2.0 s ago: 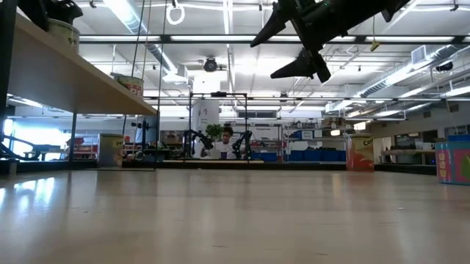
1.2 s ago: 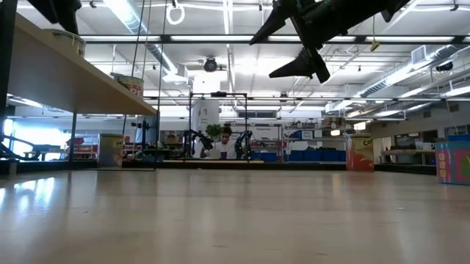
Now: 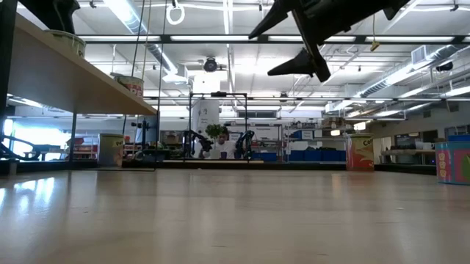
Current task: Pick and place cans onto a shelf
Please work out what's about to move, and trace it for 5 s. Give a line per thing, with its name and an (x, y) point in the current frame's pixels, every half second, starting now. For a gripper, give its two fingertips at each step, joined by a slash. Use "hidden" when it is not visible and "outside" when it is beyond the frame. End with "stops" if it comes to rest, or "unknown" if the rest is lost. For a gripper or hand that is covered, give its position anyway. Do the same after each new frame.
robot's left gripper: (74, 42)/(65, 39) (111, 27)/(107, 20) (91, 48)/(86, 44) (94, 38)/(89, 32) outside outside outside outside outside (116, 23)/(136, 19) (113, 58)/(137, 57)
robot's right gripper: (249, 39)/(268, 73) (249, 39)/(268, 74) (249, 38)/(267, 74) (249, 38)/(267, 74) (249, 44)/(269, 76) (240, 45)/(259, 84) outside/(311, 54) outside/(312, 12) outside outside/(301, 28) (284, 48)/(295, 67)

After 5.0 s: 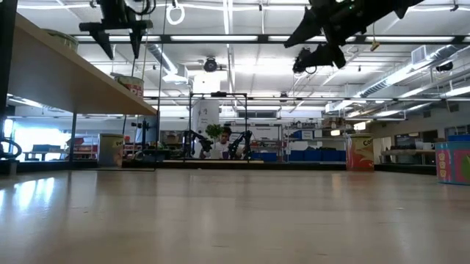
short green and white can: (58, 48) (58, 48) (58, 48) (58, 48) (56, 47) (53, 45) (49, 43) stops
tall peaches can: (110, 150) (110, 150) (110, 150) (110, 150) (110, 150) (110, 150) (110, 150) (110, 150) (111, 150) (114, 146) (119, 140)
robot's left gripper: (113, 58)/(137, 57) (112, 89)/(138, 92) (99, 121)/(126, 123) (98, 123)/(124, 123) (110, 117)/(132, 116) (109, 129)/(126, 128) (101, 127)/(117, 128) (102, 130)/(116, 131) (110, 134)/(114, 134) (111, 130)/(111, 130) (116, 120)/(116, 120)
robot's right gripper: (284, 48)/(295, 67) (292, 73)/(300, 85) (292, 76)/(299, 89) (276, 84)/(284, 98) (263, 91)/(269, 107) (263, 91)/(270, 109) (265, 94)/(274, 110) (266, 94)/(274, 110) (266, 96)/(275, 111) stops

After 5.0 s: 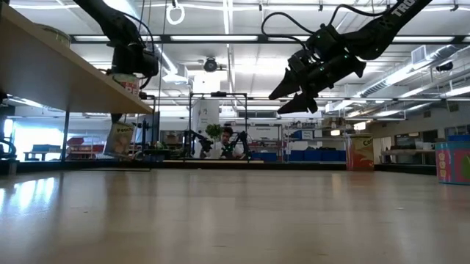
tall peaches can: (119, 140) (154, 133) (192, 119) (231, 105) (253, 110) (261, 130) (259, 147) (261, 147) (262, 147) (267, 147) (275, 147)
robot's left gripper: (116, 120)/(116, 120) (146, 112)/(146, 112) (191, 101)/(191, 101) (224, 84)/(224, 84) (241, 71)/(241, 71) (254, 97)/(254, 97) (245, 116)/(246, 115) (245, 105)/(255, 96) (243, 117)/(244, 114) (264, 117)/(269, 113) (275, 126)/(283, 122)
robot's right gripper: (268, 97)/(277, 111) (270, 94)/(277, 109) (275, 87)/(283, 100) (285, 74)/(292, 89) (306, 30)/(297, 53) (310, 75)/(301, 90) (305, 69)/(298, 88) (325, 82)/(318, 99) (347, 66)/(346, 88) stops

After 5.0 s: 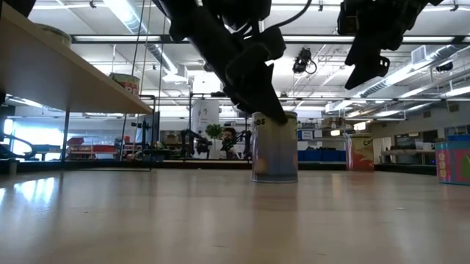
tall peaches can: (275, 147) (281, 147) (219, 101) (156, 54) (122, 41) (108, 50) (101, 57) (102, 58) (101, 54) (99, 51) (93, 53)
robot's left gripper: (275, 126)/(283, 122) (280, 133)/(288, 131) (254, 38)/(254, 18) (161, 27)/(154, 11) (119, 48)/(115, 34) (113, 55)/(110, 43) (109, 57)/(105, 46) (112, 55)/(108, 40) (105, 58)/(101, 44) (108, 45)/(104, 27) (99, 47)/(94, 29)

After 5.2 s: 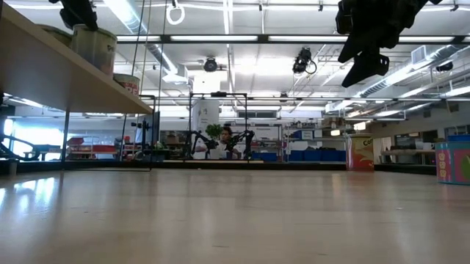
robot's left gripper: (99, 47)/(95, 29) (104, 52)/(100, 36) (101, 53)/(97, 36) (94, 46)/(88, 27) (129, 8)/outside (156, 33)/(154, 22) (141, 46)/(138, 39) (140, 49)/(138, 45) (137, 5)/outside outside outside
robot's right gripper: (339, 63)/(343, 86) (339, 63)/(343, 86) (339, 63)/(343, 86) (339, 63)/(343, 86) (338, 63)/(343, 86) (337, 63)/(342, 86) (337, 63)/(342, 86) (337, 63)/(342, 86) (337, 63)/(342, 86) (343, 65)/(345, 84) (380, 79)/(383, 90)

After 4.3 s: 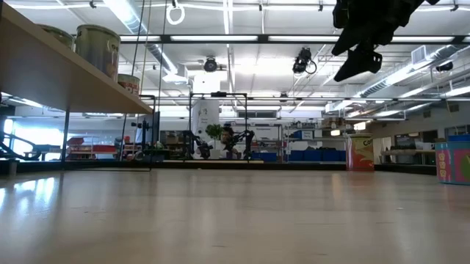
pink and blue can: (460, 163) (460, 163) (460, 163) (459, 163) (455, 163) (300, 142) (234, 155) (228, 157) (221, 159) (217, 161) (217, 161)
robot's left gripper: outside outside outside outside outside outside outside outside outside outside (226, 59)/(239, 42)
robot's right gripper: (332, 56)/(335, 81) (374, 75)/(374, 87) (420, 117)/(420, 123) (443, 148)/(457, 150) (467, 169)/outside (298, 148)/(308, 151) (243, 162)/(245, 160) (250, 104)/(247, 118) (326, 25)/(310, 54) outside/(366, 41) (343, 12)/(352, 49)

